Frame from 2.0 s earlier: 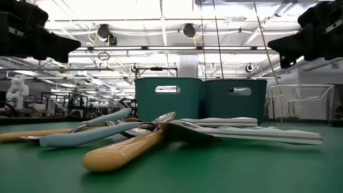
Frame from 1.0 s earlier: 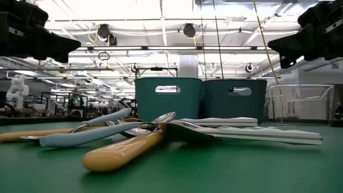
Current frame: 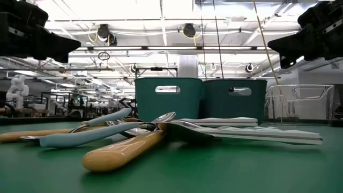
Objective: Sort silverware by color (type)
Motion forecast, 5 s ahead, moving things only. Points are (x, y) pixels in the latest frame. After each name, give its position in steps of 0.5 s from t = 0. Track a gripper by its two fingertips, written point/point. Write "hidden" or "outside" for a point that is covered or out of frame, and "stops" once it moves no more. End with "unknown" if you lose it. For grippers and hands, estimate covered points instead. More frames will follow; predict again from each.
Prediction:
robot's right gripper: (271, 48)/(271, 48) (271, 48)/(271, 48) (271, 48)/(271, 48) (272, 41)/(272, 41) (271, 9)/(271, 9) outside outside outside outside (249, 7)/(249, 7) (250, 21)/(250, 21)

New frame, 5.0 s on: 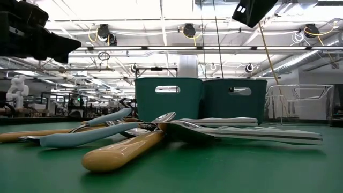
robot's left gripper: (81, 45)/(80, 44) (81, 15)/(80, 14) outside outside outside outside (77, 16)/outside (86, 31)/(87, 16) (104, 50)/(104, 38) (113, 56)/(114, 44) (112, 57)/(114, 44)
robot's right gripper: (250, 21)/(250, 21) (248, 25)/(248, 25) (244, 46)/(244, 46) (272, 66)/(271, 66) (262, 76)/(254, 81) (276, 29)/(265, 46) (258, 41)/(250, 53) (271, 54)/(259, 69) (276, 69)/(257, 81) (269, 82)/(249, 90) (281, 111)/(257, 117)

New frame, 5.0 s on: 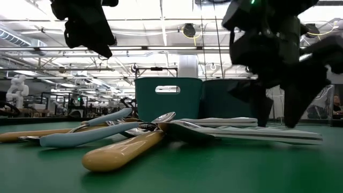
white-handled spoon: (221, 130) (223, 131) (247, 130) (262, 87) (258, 40) (239, 18) (219, 14) (220, 17) (238, 31) (252, 46) (264, 61)
white-handled spoon: (206, 123) (206, 123) (183, 118) (176, 117) (174, 117) stops
white-handled spoon: (241, 134) (241, 134) (222, 127) (214, 122) (210, 121) stops
wooden-handled spoon: (134, 145) (134, 145) (105, 139) (128, 140) (137, 140) stops
blue-handled spoon: (106, 132) (106, 132) (83, 134) (77, 136) stops
blue-handled spoon: (83, 125) (83, 125) (59, 125) (68, 125) (71, 125) stops
wooden-handled spoon: (70, 132) (70, 132) (75, 132) stops
robot's left gripper: (112, 57)/(114, 44) (108, 54)/(109, 40) (105, 53)/(106, 38) (112, 48)/(114, 33) (120, 47)/(124, 32) outside outside outside outside outside (146, 4)/outside
robot's right gripper: (281, 111)/(257, 117) (279, 141)/(266, 143) (286, 124)/(282, 125) (299, 83)/(295, 85) (298, 25)/(295, 30) (251, 13)/(251, 17) (222, 14)/(223, 17) (231, 16)/(233, 18) (248, 30)/(249, 31) (262, 43)/(264, 44) (272, 60)/(274, 60)

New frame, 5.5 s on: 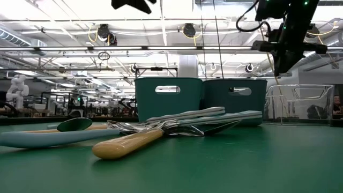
white-handled spoon: (277, 77) (284, 88) (287, 100) (287, 117) (287, 121) stops
wooden-handled spoon: (137, 140) (137, 140) (137, 140) (137, 140) (137, 140) (137, 140) (137, 140) (137, 140) (137, 140) (137, 140) (154, 141)
blue-handled spoon: (75, 136) (75, 136) (75, 136) (75, 136) (75, 136) (75, 136) (75, 136) (75, 136) (75, 136) (75, 136) (88, 135)
robot's left gripper: (151, 14)/(155, 4) (154, 22)/(158, 12) (154, 25)/(158, 15) (154, 28)/(159, 19) (149, 21)/(154, 8) (117, 16)/(122, 0) (131, 13)/outside (187, 24)/(190, 5) (186, 57)/(189, 51) (187, 42)/(190, 33) (192, 80)/(190, 74)
robot's right gripper: (277, 74)/(279, 74) (283, 85)/(285, 85) (284, 98)/(286, 98) (287, 103)/(291, 102) (270, 77)/(276, 77) (244, 25)/(247, 31) (249, 8)/(250, 17) (284, 9)/(279, 18) outside/(288, 8) (286, 0)/(281, 9) (286, 1)/(282, 10)

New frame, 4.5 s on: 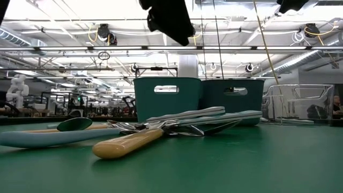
white-handled spoon: (174, 117) (172, 117) (171, 116) (169, 116) (173, 101) (186, 54) (203, 23) (215, 3) (206, 9) (214, 6) (215, 6)
white-handled spoon: (210, 121) (208, 122) (205, 124) (199, 126) stops
wooden-handled spoon: (137, 140) (154, 141) (171, 141) (192, 142) (205, 142) stops
blue-handled spoon: (75, 136) (88, 135) (101, 135) (113, 133) (119, 135) stops
wooden-handled spoon: (138, 127) (133, 127) (128, 127) (124, 127) (109, 122) stops
robot's left gripper: (187, 42)/(190, 33) (192, 80)/(190, 74) (196, 115)/(195, 119) (198, 118)/(198, 119) (202, 102)/(203, 101) (228, 46)/(230, 44) (249, 2)/outside outside outside outside outside
robot's right gripper: (286, 0)/(281, 9) (286, 1)/(282, 10) (287, 3)/(283, 12) (287, 3)/(284, 12) (287, 2)/(284, 11) (287, 2)/(283, 11) outside outside outside outside outside

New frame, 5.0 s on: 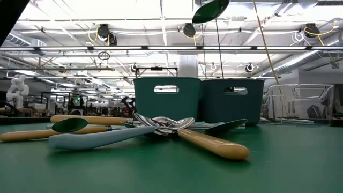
white-handled spoon: (215, 6) (222, 7) (232, 10) (242, 12) (215, 8) (237, 12) (258, 40) (278, 68) (284, 85) (287, 100) (292, 120)
robot's left gripper: outside outside outside outside outside outside (125, 10)/(127, 1) (127, 16)/(130, 7) (132, 24)/(135, 17) (132, 24)/(135, 17) (130, 27)/(133, 20)
robot's right gripper: outside outside outside outside outside outside (274, 24)/(277, 25) (292, 55)/(295, 56) (293, 74)/(296, 75) (287, 79)/(291, 79) (289, 83)/(295, 83)

